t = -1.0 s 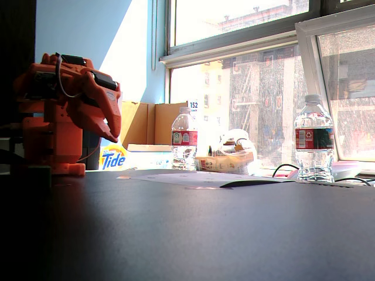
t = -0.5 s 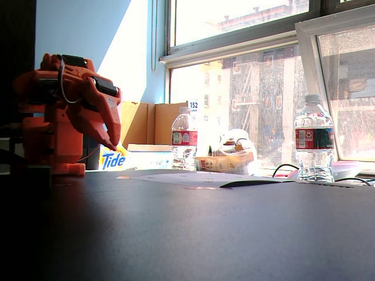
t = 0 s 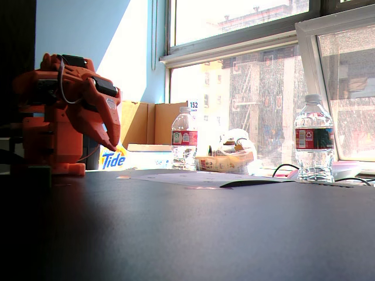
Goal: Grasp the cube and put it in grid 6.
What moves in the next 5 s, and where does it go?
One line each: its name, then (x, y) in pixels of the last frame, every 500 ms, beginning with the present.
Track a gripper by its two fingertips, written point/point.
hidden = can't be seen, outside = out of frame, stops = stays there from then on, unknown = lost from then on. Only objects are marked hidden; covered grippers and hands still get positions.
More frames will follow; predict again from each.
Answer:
small green cube: (39, 178) (39, 178) (39, 178) (39, 178) (39, 178) (39, 178) (39, 178) (39, 178) (39, 177) (59, 148) (117, 126)
orange robot gripper: (115, 151)/(115, 146) (114, 152)/(115, 147) (101, 157)/(107, 150) (87, 162)/(99, 152) (71, 164)/(82, 157) (54, 165)/(62, 162) (38, 165)/(43, 168) (31, 173)/(33, 177) (30, 175)/(30, 179) (47, 154)/(50, 152) (104, 131)/(114, 129)

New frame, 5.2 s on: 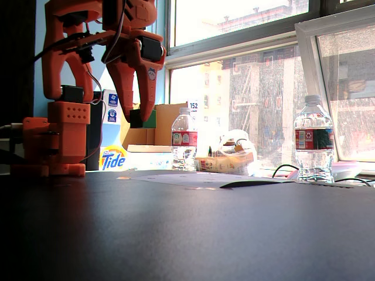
small green cube: (143, 119) (171, 142) (174, 162) (174, 173) stops
orange robot gripper: (129, 122)/(144, 121) (158, 143)/(175, 146) (163, 161)/(181, 165) (164, 157)/(191, 162) (155, 119)/(176, 118) (99, 95)/(101, 91) (81, 140)/(83, 135) (86, 160)/(88, 156) (95, 165)/(97, 161) (103, 170)/(105, 166) (101, 172)/(103, 168)

